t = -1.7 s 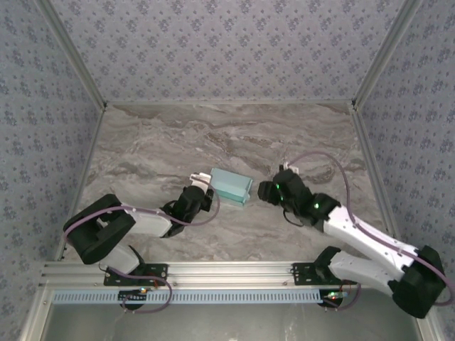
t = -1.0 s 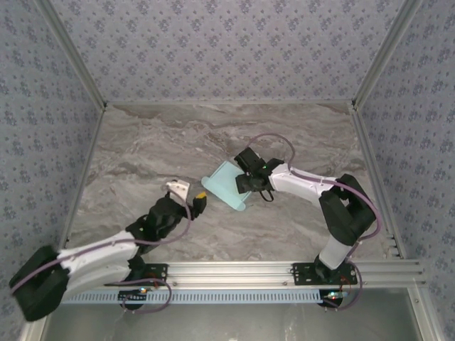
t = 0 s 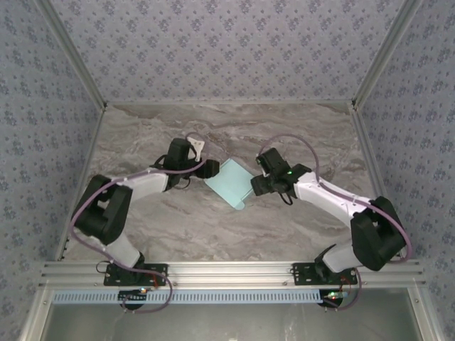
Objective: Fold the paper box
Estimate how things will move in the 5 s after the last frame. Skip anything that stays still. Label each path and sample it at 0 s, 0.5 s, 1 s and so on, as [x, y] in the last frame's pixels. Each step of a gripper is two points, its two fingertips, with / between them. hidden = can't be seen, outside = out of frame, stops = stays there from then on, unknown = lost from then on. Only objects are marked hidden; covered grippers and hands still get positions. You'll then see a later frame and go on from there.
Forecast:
light blue paper box: [231, 183] [232, 183] [235, 183] [234, 180] [233, 179] [233, 179] [235, 178] [236, 178] [240, 179] [244, 182] [242, 184]
robot's left gripper: [206, 164]/[218, 166] [213, 172]/[220, 173] [218, 175]/[221, 175] [216, 174]/[218, 174] [215, 173]/[217, 173] [215, 174]/[217, 173] [216, 172]/[217, 172] [214, 174]/[217, 174] [210, 182]/[225, 198] [217, 185]/[225, 210] [223, 186]/[227, 203]
robot's right gripper: [258, 184]/[276, 178] [263, 182]/[279, 187] [250, 177]/[261, 189] [248, 180]/[258, 193] [243, 181]/[248, 189] [243, 177]/[250, 187] [245, 174]/[250, 186] [243, 175]/[247, 182] [249, 174]/[253, 182] [253, 182]/[257, 191] [249, 182]/[253, 192]

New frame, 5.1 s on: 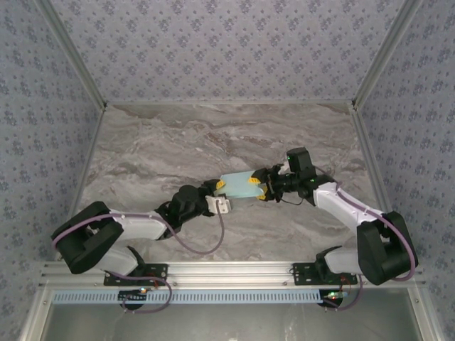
light blue paper box: [241, 185] [240, 188] [236, 195] [234, 188] [233, 186] [232, 184] [230, 181] [230, 182] [228, 180] stops
robot's left gripper: [224, 184]/[228, 199] [222, 186]/[225, 198] [218, 192]/[221, 204] [215, 188]/[218, 199] [217, 187]/[219, 198] [217, 185]/[220, 197] [218, 178]/[223, 189] [216, 174]/[224, 187] [199, 157]/[214, 166] [193, 169]/[204, 174] [203, 168]/[204, 168]
robot's right gripper: [248, 181]/[252, 191] [247, 177]/[252, 192] [266, 168]/[274, 183] [259, 179]/[273, 172] [250, 179]/[258, 170] [248, 174]/[249, 173] [245, 168]/[247, 168] [249, 173]/[251, 173] stops

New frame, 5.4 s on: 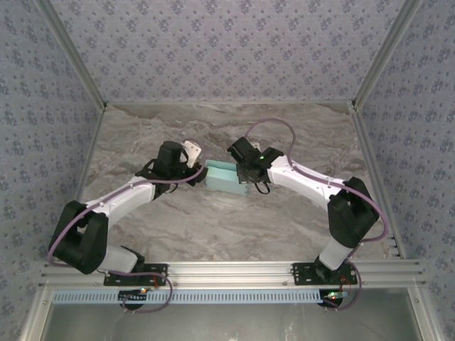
robot's left gripper: [199, 165]/[206, 169] [205, 166]/[205, 166] [207, 166]/[207, 166] [207, 166]/[207, 166] [208, 166]/[208, 166] [209, 165]/[209, 165] [210, 167]/[210, 167] [209, 168]/[209, 168] stops

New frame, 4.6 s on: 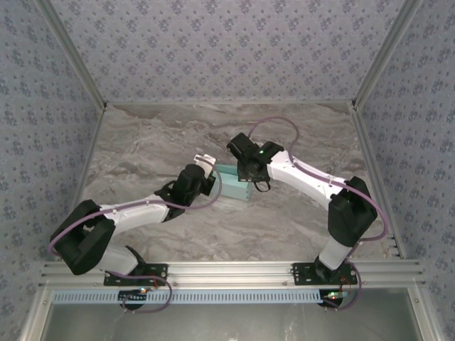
robot's left gripper: [209, 169]/[209, 169] [207, 169]/[207, 169] [209, 170]/[209, 170] [211, 170]/[211, 170] [213, 170]/[213, 170] [213, 171]/[213, 171] [211, 172]/[215, 173] [188, 160]/[211, 165] [194, 164]/[215, 162] [198, 171]/[216, 167] [198, 170]/[215, 166]
robot's right gripper: [249, 175]/[251, 175] [247, 175]/[249, 176] [247, 178]/[252, 180] [248, 174]/[261, 175] [248, 189]/[261, 169] [241, 192]/[247, 170] [243, 185]/[245, 171] [242, 183]/[244, 170] [241, 183]/[243, 170] [242, 184]/[245, 168] [255, 165]/[260, 153]

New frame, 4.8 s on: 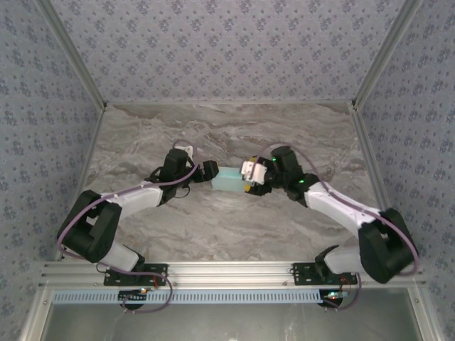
robot's left gripper: [198, 170]/[215, 166] [198, 170]/[215, 166] [196, 170]/[214, 166] [195, 167]/[213, 165] [196, 165]/[216, 164] [197, 164]/[216, 163] [195, 165]/[216, 164] [191, 163]/[211, 163] [197, 168]/[214, 167] stops
robot's right gripper: [245, 185]/[249, 165] [251, 165]/[254, 161] [251, 170]/[252, 169] [247, 170]/[248, 169] [242, 164]/[242, 163] [242, 167]/[242, 166] [236, 171]/[236, 169] [236, 171]/[236, 169] [237, 169]/[237, 168] [229, 169]/[229, 165] [233, 172]/[238, 147]

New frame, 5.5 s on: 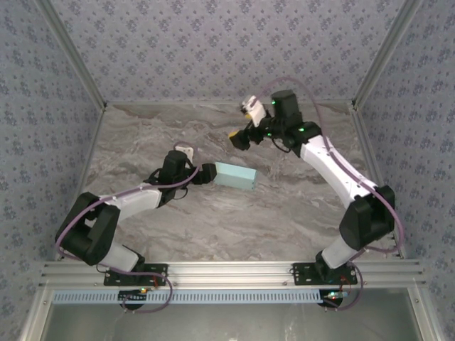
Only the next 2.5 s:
light blue paper box: [235, 175] [233, 180] [231, 189] stops
robot's left gripper: [196, 169]/[213, 168] [194, 173]/[211, 172] [182, 191]/[203, 189] [153, 167]/[180, 167] [133, 172]/[159, 174] [133, 168]/[157, 167]
robot's right gripper: [229, 136]/[245, 117] [224, 181]/[233, 160] [233, 161]/[249, 141] [294, 145]/[325, 146] [305, 175]/[331, 177] [310, 164]/[334, 167]

